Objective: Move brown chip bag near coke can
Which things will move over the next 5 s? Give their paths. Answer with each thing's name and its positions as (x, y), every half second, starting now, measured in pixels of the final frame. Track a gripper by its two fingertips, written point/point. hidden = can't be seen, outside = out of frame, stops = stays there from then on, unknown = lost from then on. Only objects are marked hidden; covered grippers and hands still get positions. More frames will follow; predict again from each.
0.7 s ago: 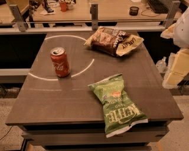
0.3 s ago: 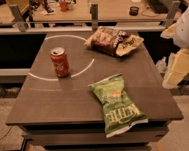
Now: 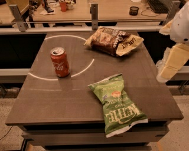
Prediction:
brown chip bag: (114, 41) (114, 41) (114, 41) (114, 41) (114, 41) (114, 41) (114, 41) (114, 41) (114, 41) (116, 36) (115, 32)
robot gripper: (161, 80)/(160, 72) (146, 70)/(146, 64) (134, 59)/(136, 56) (125, 49)/(127, 48) (118, 45)/(122, 44) (113, 43)/(117, 42) (110, 45)/(114, 41) (109, 47)/(113, 42) (109, 47)/(113, 42) (112, 42)/(114, 39) (113, 36)/(115, 34)

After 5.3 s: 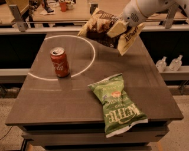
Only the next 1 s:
brown chip bag: (111, 31) (99, 33) (88, 38)
robot gripper: (109, 35)/(111, 33) (99, 37)/(101, 36) (89, 42)/(92, 40)

